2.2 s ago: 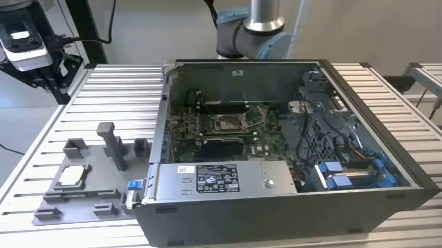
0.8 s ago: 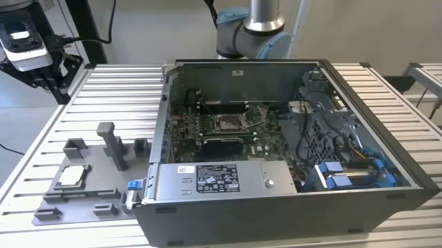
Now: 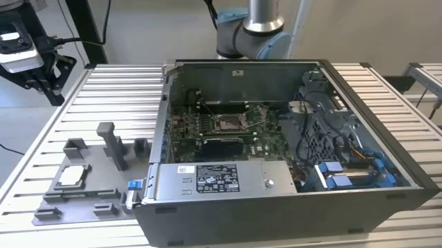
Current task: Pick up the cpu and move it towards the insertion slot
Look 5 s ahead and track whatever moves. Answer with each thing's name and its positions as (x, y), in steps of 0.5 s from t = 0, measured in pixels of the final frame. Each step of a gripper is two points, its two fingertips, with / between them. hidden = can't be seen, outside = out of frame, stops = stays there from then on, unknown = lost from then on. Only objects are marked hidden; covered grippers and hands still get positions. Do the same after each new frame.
gripper: (55, 100)/(55, 100) (48, 104)/(48, 104) (42, 109)/(42, 109) (40, 111)/(40, 111) (40, 111)/(40, 111) (62, 106)/(10, 106) stops

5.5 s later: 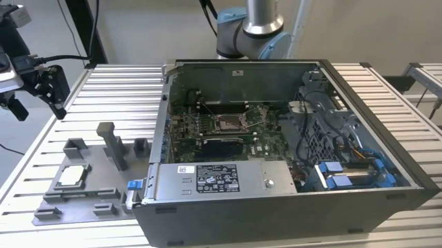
gripper: (64, 110)/(13, 111) (65, 112)/(15, 112) (66, 114)/(16, 114) (68, 117)/(19, 118) (69, 119)/(20, 120) (70, 121)/(22, 122) (71, 123)/(23, 124) (72, 125)/(24, 126) (73, 127)/(26, 128) (74, 129)/(27, 130) (75, 130)/(28, 131)

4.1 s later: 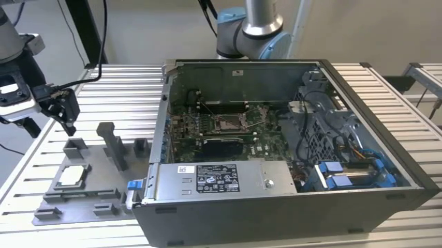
gripper: (73, 127)/(26, 128) (74, 129)/(27, 130) (75, 131)/(29, 132) (76, 132)/(30, 133) (76, 133)/(31, 134) (76, 134)/(31, 135) (77, 134)/(31, 136) stops

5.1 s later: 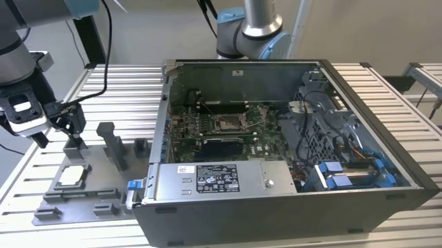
gripper: (78, 138)/(34, 139) (79, 142)/(35, 143) (79, 148)/(35, 149) (80, 150)/(36, 151) (80, 151)/(36, 152) (82, 153)/(38, 154) (83, 156)/(40, 157) (84, 159)/(42, 161) (84, 162)/(42, 163) (84, 164)/(43, 166) (85, 167)/(44, 169)

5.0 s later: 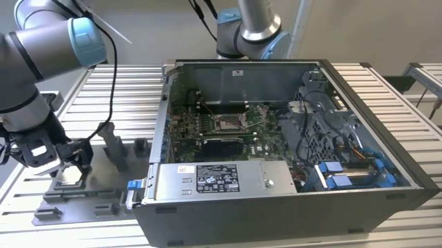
silver square CPU: (71, 175) (71, 175) (71, 175) (71, 175) (71, 175) (71, 175) (70, 175) (70, 175) (68, 172) (63, 167) (59, 161)
gripper: (85, 167)/(44, 169) (85, 169)/(44, 170) (85, 169)/(45, 171) (86, 170)/(45, 171) (86, 170)/(45, 172) (86, 170)/(45, 172) (68, 174)/(68, 174) (68, 174)/(68, 174) (67, 172)/(67, 172) (63, 167)/(63, 167) (60, 162)/(60, 162)

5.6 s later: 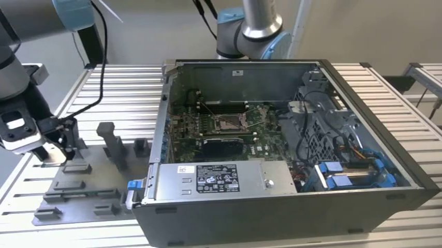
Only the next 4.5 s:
silver square CPU: (54, 155) (51, 152) (48, 148) (44, 143) (40, 138) (34, 131) (28, 124) (23, 117) (21, 115) (19, 113)
gripper: (55, 155)/(55, 155) (52, 151)/(52, 151) (50, 148)/(50, 148) (47, 144)/(47, 144) (43, 138)/(43, 138) (38, 131)/(38, 131) (33, 123)/(33, 123) (28, 116)/(28, 116) (24, 111)/(24, 111) (24, 111)/(24, 111)

